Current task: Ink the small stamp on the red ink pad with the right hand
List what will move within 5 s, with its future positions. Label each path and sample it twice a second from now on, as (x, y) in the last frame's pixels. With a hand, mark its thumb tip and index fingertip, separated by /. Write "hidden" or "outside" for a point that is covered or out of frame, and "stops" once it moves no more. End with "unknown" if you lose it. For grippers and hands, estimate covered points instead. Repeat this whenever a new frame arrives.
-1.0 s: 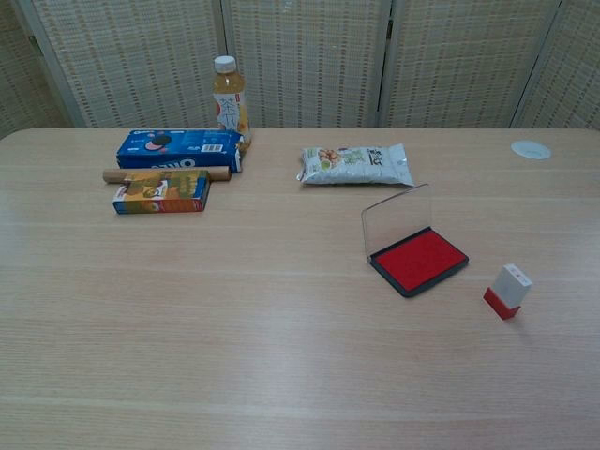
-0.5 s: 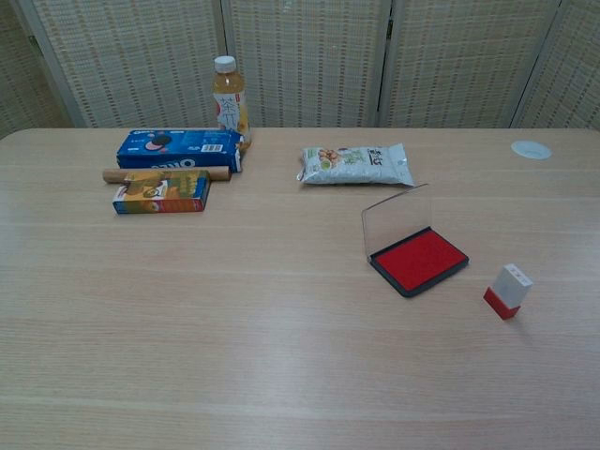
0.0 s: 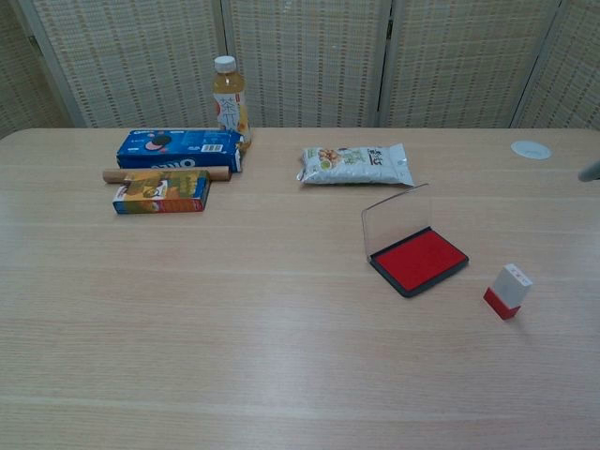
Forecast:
small white and red stamp: (508, 292) (508, 292) (508, 292) (508, 292) (508, 289) (501, 265) (481, 224) (442, 224) (424, 235) (423, 238) (423, 242)
right robot hand: (598, 238)/(580, 178) (571, 280)/(507, 217) (550, 297)/(496, 245) (536, 301)/(493, 259) (525, 297)/(502, 268) (516, 273)/(499, 245) (495, 231)/(479, 204) (454, 228)/(440, 204) (434, 238)/(420, 214) (432, 241)/(419, 219) (432, 247)/(419, 225)

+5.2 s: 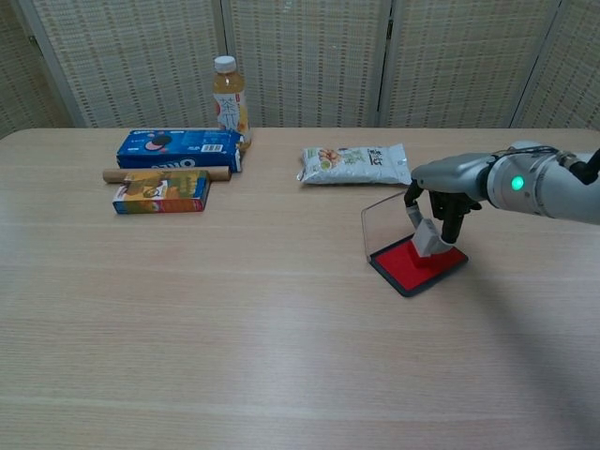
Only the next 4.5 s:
small white and red stamp: (423, 244) (429, 236) (451, 251) (475, 278) (482, 292) (483, 297) (481, 294) stops
right robot hand: (432, 249)/(419, 228) (439, 241)/(426, 218) (463, 257)/(447, 231) (488, 285)/(468, 258) (496, 299)/(475, 273) (496, 304)/(476, 278) (502, 305)/(459, 264) (523, 290)/(457, 232) (586, 213)/(556, 145) outside

